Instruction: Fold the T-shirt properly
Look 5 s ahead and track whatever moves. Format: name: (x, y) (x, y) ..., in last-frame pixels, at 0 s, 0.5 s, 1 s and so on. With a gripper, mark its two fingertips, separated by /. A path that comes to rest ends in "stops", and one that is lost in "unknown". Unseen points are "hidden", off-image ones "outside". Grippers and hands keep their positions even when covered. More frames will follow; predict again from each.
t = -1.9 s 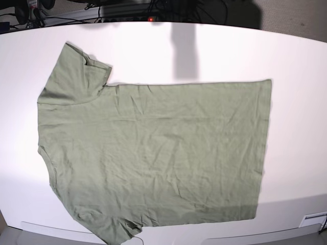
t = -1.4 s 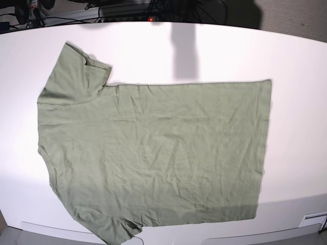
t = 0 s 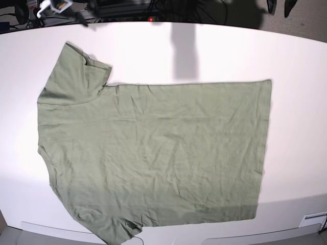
robot's left gripper: (283, 16)/(270, 13) (272, 53)/(259, 46) (278, 77)/(270, 67) (258, 87)/(248, 79) (269, 105)/(252, 85) (255, 89)/(243, 69) (261, 88)/(255, 70) (262, 92)/(259, 80) (264, 88)/(261, 78) (260, 81)/(260, 80) (257, 80)/(257, 79)
robot's right gripper: (100, 16)/(90, 24) (69, 55)/(59, 64) (39, 54)/(35, 64) (40, 64)/(36, 74) (37, 65)/(32, 75) (35, 66)/(30, 77) (34, 69)/(30, 79) (34, 77)/(29, 87) (36, 73)/(30, 83) (54, 47)/(42, 67) (54, 41)/(41, 63)

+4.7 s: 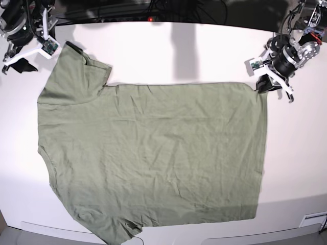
green T-shirt: (147, 149) (147, 149) (147, 149) (147, 149) (147, 149) (148, 145) (160, 139) (169, 133) (168, 135) (169, 145) (171, 153)
robot's left gripper: (258, 80)/(257, 79) (257, 80)/(256, 79) (254, 80)/(254, 79) (254, 80)/(254, 79) (254, 80)/(254, 79) (257, 79)/(257, 78) (280, 69)/(279, 68) (287, 66)/(287, 65) (289, 99)/(289, 99) (278, 121)/(278, 121) (275, 130)/(275, 130)
robot's right gripper: (53, 42)/(40, 65) (70, 40)/(58, 62) (66, 38)/(57, 59) (66, 39)/(60, 54) (58, 46)/(58, 47) (58, 53)/(58, 54) (60, 59)/(59, 60) (62, 58)/(62, 59) (72, 85)/(71, 86) (81, 128)/(80, 129) (86, 161)/(85, 162)

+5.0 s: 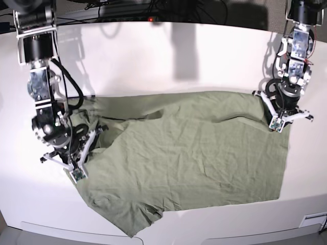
green T-shirt: (171, 153) (171, 156) (171, 158) (171, 160) (171, 160) (171, 160) (171, 160) (171, 160) (171, 161) stops
robot's left gripper: (275, 130)/(275, 130) (275, 133)/(274, 132) (278, 140)/(277, 139) (283, 140)/(282, 139) (283, 148)/(283, 147) (287, 155)/(279, 152) (293, 160)/(284, 158) (279, 144)/(270, 143) (270, 143)/(262, 143) (271, 148)/(263, 148) (275, 162)/(266, 162)
robot's right gripper: (86, 161)/(85, 162) (86, 158)/(86, 158) (98, 167)/(97, 167) (88, 171)/(87, 171) (87, 170)/(86, 170) (93, 172)/(82, 175) (96, 175)/(85, 178) (95, 176)/(84, 179) (97, 176)/(86, 179) (98, 177)/(87, 179) (109, 180)/(98, 183)

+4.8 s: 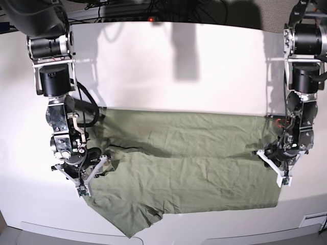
robot's left gripper: (273, 164)/(265, 164) (274, 157)/(266, 157) (273, 153)/(265, 153) (273, 149)/(265, 149) (273, 149)/(265, 149) (273, 149)/(265, 149) (272, 149)/(264, 149) (272, 149)/(264, 149) (272, 149)/(264, 149) (272, 152)/(264, 152) (270, 141)/(262, 140)
robot's right gripper: (99, 177)/(88, 179) (108, 175)/(97, 180) (110, 137)/(100, 143) (108, 150)/(98, 154) (126, 166)/(115, 171) (124, 165)/(113, 170) (109, 147)/(99, 150) (111, 154)/(101, 156) (121, 182)/(111, 183) (131, 216)/(120, 218) (124, 161)/(114, 165)

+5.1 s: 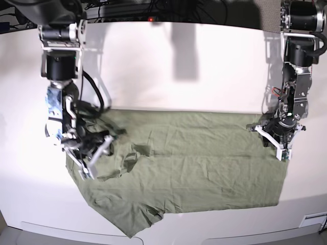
green T-shirt: (171, 162) (171, 158) (172, 153) (173, 141) (174, 130) (174, 121) (174, 112) (174, 102) (174, 99) (173, 96) (172, 93)
robot's left gripper: (270, 140)/(262, 140) (269, 134)/(261, 134) (271, 122)/(263, 122) (269, 103)/(261, 102) (277, 91)/(269, 90) (278, 78)/(269, 77) (277, 74)/(269, 73) (277, 64)/(269, 63) (277, 59)/(269, 58) stops
robot's right gripper: (117, 155)/(107, 158) (108, 130)/(98, 133) (100, 117)/(91, 121) (102, 92)/(93, 97) (97, 79)/(87, 84) (84, 72)/(76, 75) (84, 48)/(76, 53) (83, 40)/(75, 44) (84, 33)/(76, 37) (82, 34)/(74, 39) (80, 38)/(71, 43)

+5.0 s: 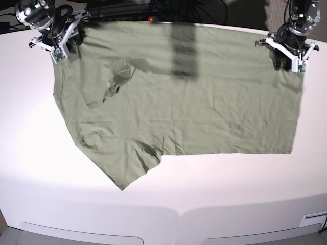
robot's left gripper: (276, 57)/(268, 56) (276, 57)/(268, 56) (275, 55)/(267, 53) (276, 56)/(267, 54) (277, 60)/(268, 58) (274, 73)/(265, 70) (282, 97)/(268, 92) (283, 101)/(260, 93) (284, 104)/(261, 96) (289, 130)/(266, 122) (303, 161)/(286, 159)
robot's right gripper: (80, 38)/(71, 43) (79, 58)/(70, 63) (80, 59)/(71, 64) (81, 70)/(72, 74) (83, 76)/(74, 80) (86, 91)/(77, 95) (90, 119)/(81, 122) (98, 128)/(76, 134) (100, 118)/(78, 125) (99, 129)/(77, 136) (100, 145)/(78, 152)

